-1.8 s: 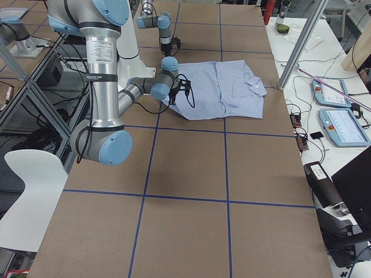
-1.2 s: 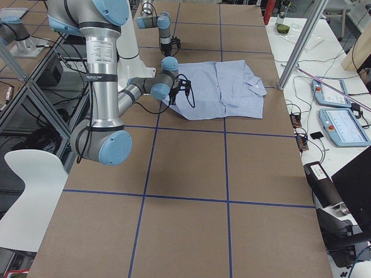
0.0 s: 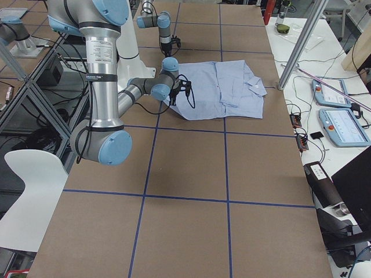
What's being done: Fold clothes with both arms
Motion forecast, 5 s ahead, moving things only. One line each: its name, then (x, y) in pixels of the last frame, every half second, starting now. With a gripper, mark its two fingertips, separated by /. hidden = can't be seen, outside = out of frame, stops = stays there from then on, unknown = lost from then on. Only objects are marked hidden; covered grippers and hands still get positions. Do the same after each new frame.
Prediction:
light blue collared shirt: (215, 90) (215, 90) (214, 89) (213, 87) (211, 85) stops
robot's left gripper: (168, 64)/(169, 66) (168, 65)/(169, 66) (169, 62)/(169, 62) (168, 55)/(168, 55) (167, 51)/(167, 51) (167, 48)/(167, 48) stops
robot's right gripper: (174, 105)/(174, 105) (174, 105)/(174, 105) (176, 102)/(176, 103) (173, 96)/(173, 96) (167, 90)/(167, 90) (166, 90)/(166, 90) (166, 92)/(166, 93) (167, 95)/(167, 95) (169, 96)/(169, 97) stops

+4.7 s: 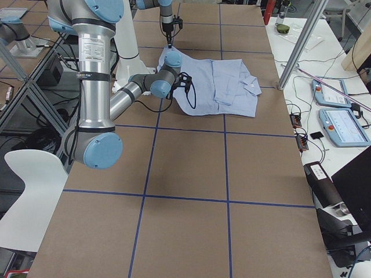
light blue collared shirt: (209, 86) (209, 86) (209, 86) (209, 85) (209, 85) (209, 84) (204, 84) (200, 84) (198, 85) (200, 86) (204, 86)
robot's left gripper: (170, 48)/(170, 48) (170, 48)/(170, 48) (171, 48)/(171, 48) (171, 48)/(171, 48) (170, 48)/(170, 48) (168, 45)/(168, 46) (166, 42)/(166, 42) (163, 39)/(163, 39) (163, 41)/(163, 41) (167, 41)/(167, 41) (175, 43)/(175, 43)
robot's right gripper: (170, 97)/(170, 97) (171, 98)/(171, 98) (172, 98)/(172, 99) (172, 98)/(172, 99) (173, 96)/(173, 96) (170, 90)/(170, 91) (163, 86)/(163, 87) (153, 81)/(153, 81) (159, 83)/(159, 84) (172, 92)/(172, 93) (180, 93)/(180, 94)

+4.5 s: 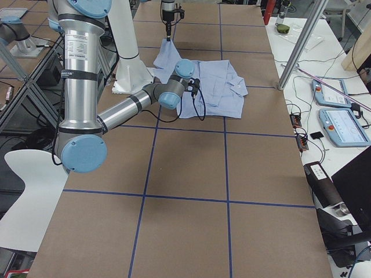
light blue collared shirt: (201, 86) (205, 86) (209, 86) (213, 86) (214, 86) stops
robot's left gripper: (168, 41)/(168, 41) (176, 43)/(176, 43) (187, 44)/(187, 44) (198, 43)/(198, 44) (206, 43)/(206, 43) (214, 47)/(214, 47) (218, 47)/(218, 47) stops
robot's right gripper: (173, 93)/(173, 93) (181, 93)/(181, 94) (195, 94)/(195, 94) (214, 92)/(214, 92) (225, 92)/(225, 92) (230, 95)/(230, 95) (233, 98)/(232, 98) stops

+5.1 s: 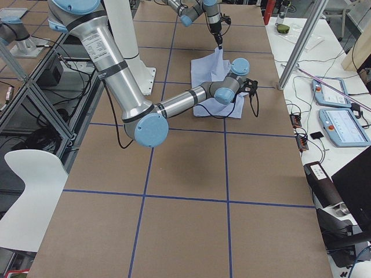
light blue collared shirt: (217, 87) (217, 87) (217, 88) (217, 89) (217, 89) (217, 89) (217, 89) (217, 89) (217, 89) (204, 94) (191, 100)
robot's right gripper: (233, 99)/(233, 99) (232, 98)/(231, 98) (233, 97)/(231, 103) (226, 101)/(222, 114) (207, 107)/(203, 119) (200, 108)/(197, 119) (200, 108)/(198, 118) (200, 112)/(199, 116) (197, 113)/(196, 113) (178, 112)/(178, 112) (152, 102)/(152, 102)

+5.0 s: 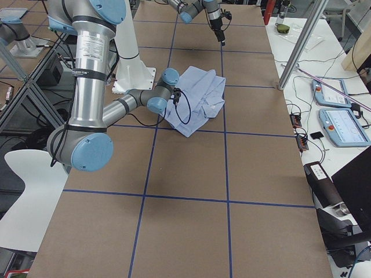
light blue collared shirt: (192, 100) (184, 101) (177, 102) (176, 103) (176, 103) (176, 103) (176, 103) (176, 103) (176, 103) (176, 103) (185, 97)
robot's left gripper: (220, 42)/(223, 46) (220, 42)/(223, 45) (213, 45)/(216, 49) (195, 58)/(197, 62) (186, 64)/(188, 69) (187, 67)/(189, 72) (187, 68)/(189, 72) (185, 69)/(186, 73) (184, 70)/(185, 73) (185, 71)/(185, 71) (198, 66)/(198, 66)
robot's right gripper: (154, 103)/(154, 103) (138, 97)/(138, 97) (151, 87)/(150, 96) (174, 75)/(172, 90) (181, 71)/(178, 87) (181, 71)/(179, 86) (181, 71)/(179, 87) (182, 72)/(179, 87) (182, 72)/(180, 88) (183, 73)/(181, 88) (187, 73)/(184, 88)

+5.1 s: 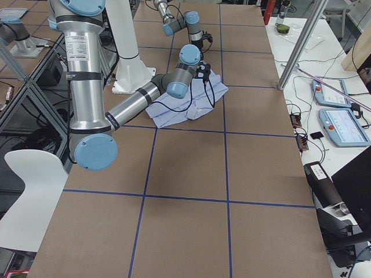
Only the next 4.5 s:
light blue collared shirt: (187, 96) (195, 93) (204, 91) (209, 89) stops
robot's left gripper: (201, 65)/(202, 65) (220, 63)/(220, 63) (234, 70)/(234, 70) (243, 70)/(243, 70) (244, 69)/(244, 69) (244, 66)/(246, 68) (234, 49)/(236, 54) (223, 33)/(224, 39) (214, 27)/(213, 32) (212, 26)/(210, 31)
robot's right gripper: (188, 73)/(185, 88) (190, 71)/(187, 87) (191, 71)/(188, 87) (191, 71)/(189, 87) (192, 72)/(190, 88) (195, 72)/(192, 88) (195, 74)/(194, 89) (199, 69)/(199, 80) (209, 71)/(210, 80) (214, 73)/(215, 80)

